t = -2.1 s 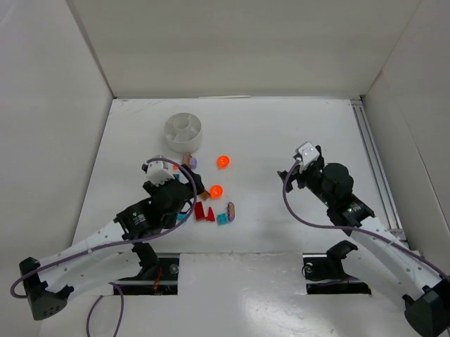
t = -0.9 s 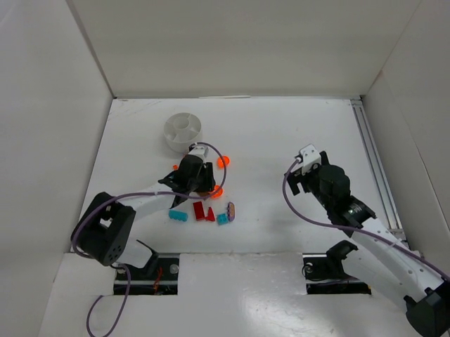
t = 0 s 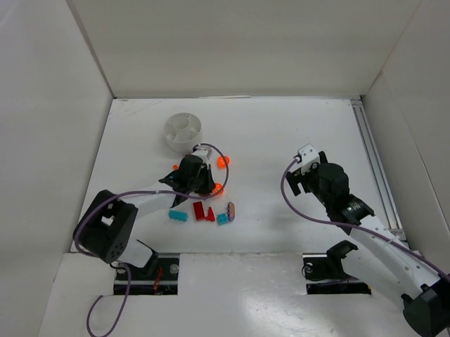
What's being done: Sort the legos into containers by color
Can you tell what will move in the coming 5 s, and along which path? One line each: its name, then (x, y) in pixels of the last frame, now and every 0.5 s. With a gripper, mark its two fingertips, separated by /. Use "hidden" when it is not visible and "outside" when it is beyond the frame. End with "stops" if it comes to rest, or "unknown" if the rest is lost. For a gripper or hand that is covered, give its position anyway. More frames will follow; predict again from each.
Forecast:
round orange lego: (217, 190) (190, 137) (166, 128) (170, 130) stops
round orange lego: (223, 161) (223, 161) (223, 161) (223, 161) (223, 161) (223, 161) (223, 161) (223, 161) (223, 168) (224, 171) (224, 175)
robot's left gripper: (213, 184)/(215, 184) (174, 120)/(175, 120) (158, 125)/(159, 124) (159, 125)/(164, 123) (150, 126)/(169, 118) (156, 165)/(178, 152) (159, 177)/(177, 161) (159, 178)/(178, 162) (171, 173)/(190, 163) (206, 176)/(219, 177) (217, 171)/(222, 172)
robot's right gripper: (290, 176)/(311, 163) (292, 175)/(315, 162) (296, 168)/(320, 157) (295, 170)/(317, 159) (284, 165)/(305, 153) (238, 150)/(249, 143) (222, 159)/(231, 155) (223, 160)/(229, 157) (223, 161)/(223, 161) (226, 163)/(226, 163) (222, 170)/(222, 170)

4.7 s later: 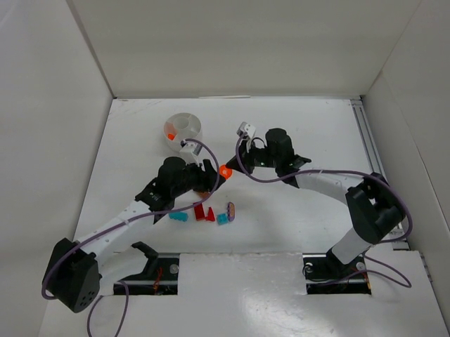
round orange lego: (225, 171) (223, 178) (215, 165) (179, 138) (169, 130) (171, 131) hidden (172, 131) stops
robot's left gripper: (213, 176)/(224, 178) (217, 171)/(220, 171) (214, 165)/(215, 165) (171, 135)/(173, 134) (161, 122)/(162, 121) (159, 127)/(164, 125) (152, 135)/(171, 128) (164, 170)/(180, 165) (170, 172)/(181, 169) (174, 170)/(177, 169) (171, 156)/(172, 155)
robot's right gripper: (225, 165)/(225, 165) (222, 170)/(222, 170) (224, 168)/(226, 163) (252, 149)/(266, 131) (286, 158)/(305, 145) (291, 162)/(310, 150) stops

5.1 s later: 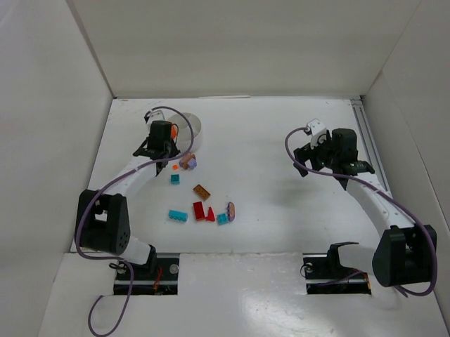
robot's left gripper: (169, 150)/(172, 149) (170, 165)/(177, 163) (172, 170)/(179, 168) (173, 168)/(177, 167) (170, 163)/(173, 161) (161, 119)/(165, 118) (164, 128)/(171, 126) (155, 136)/(178, 129) (151, 166)/(173, 152) (159, 179)/(179, 165) (160, 179)/(179, 164)
robot's right gripper: (294, 164)/(312, 151) (294, 164)/(313, 152) (294, 165)/(313, 152) (295, 164)/(313, 152) (295, 164)/(313, 152) (296, 164)/(315, 151) (298, 163)/(318, 151) (289, 163)/(308, 148) (230, 214)/(231, 189) (222, 232)/(218, 209) (222, 223)/(219, 208)

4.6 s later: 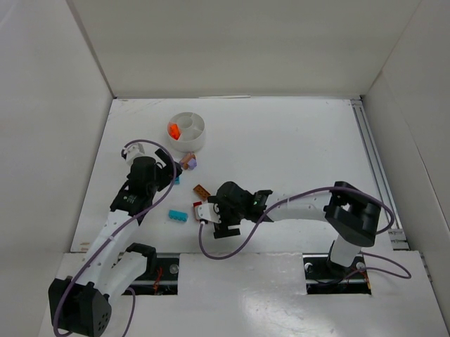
robot's left gripper: (159, 179)/(179, 164) (160, 179)/(179, 164) (168, 175)/(188, 163) (203, 175)/(215, 181) (221, 184)/(231, 188) (226, 181)/(233, 184) (232, 182)/(236, 184) (222, 168)/(226, 168) (191, 138)/(196, 135) (185, 131)/(190, 128) (184, 133)/(189, 129)
robot's right gripper: (222, 231)/(218, 208) (221, 222)/(219, 211) (223, 218)/(221, 209) (225, 194)/(225, 184) (227, 193)/(227, 182) (227, 191)/(228, 181) (227, 190)/(228, 179) (228, 189)/(235, 162) (250, 168)/(263, 144) (264, 163)/(278, 141) (265, 164)/(279, 142)

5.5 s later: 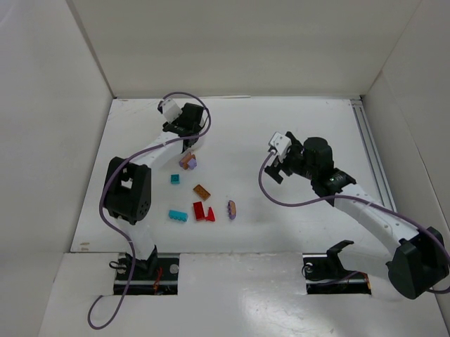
square teal lego: (175, 179) (175, 179) (175, 179) (175, 179) hidden hidden hidden (199, 131) (193, 124) (192, 129) (190, 131)
robot's left gripper: (182, 135)/(190, 128) (164, 142)/(184, 125) (154, 171)/(172, 151) (151, 177)/(168, 157) (150, 178)/(166, 157) (149, 178)/(166, 157) (149, 177)/(166, 157) (151, 174)/(168, 154) (153, 171)/(170, 153) stops
robot's right gripper: (264, 167)/(277, 146) (227, 190)/(231, 165) (188, 196)/(186, 173) (176, 195)/(176, 174) (172, 191)/(173, 172) (170, 190)/(170, 177) (173, 189)/(172, 180) (195, 146)/(197, 137) (190, 124)/(193, 115) (192, 132)/(195, 124) (190, 134)/(194, 124)

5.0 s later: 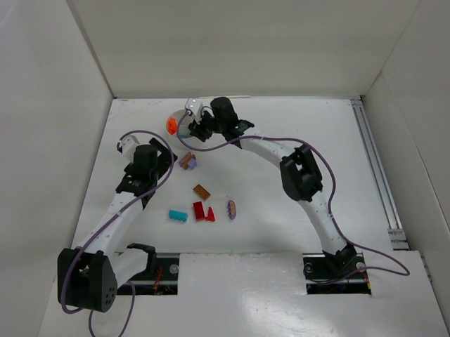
robot's left gripper: (154, 171)/(171, 153) (155, 172)/(173, 154) (156, 182)/(174, 164) (165, 209)/(182, 191) (168, 223)/(185, 204) (171, 222)/(184, 203) (175, 215)/(178, 210) (167, 185)/(170, 180) (167, 136)/(171, 131) (171, 130)/(175, 125) (174, 132)/(177, 127)
robot's right gripper: (190, 134)/(194, 124) (188, 136)/(196, 120) (194, 128)/(200, 112) (217, 158)/(222, 143) (222, 163)/(228, 147) (226, 165)/(232, 150) (232, 162)/(239, 147) (241, 163)/(249, 147) (264, 153)/(276, 139) (276, 153)/(289, 140) (279, 152)/(291, 140)

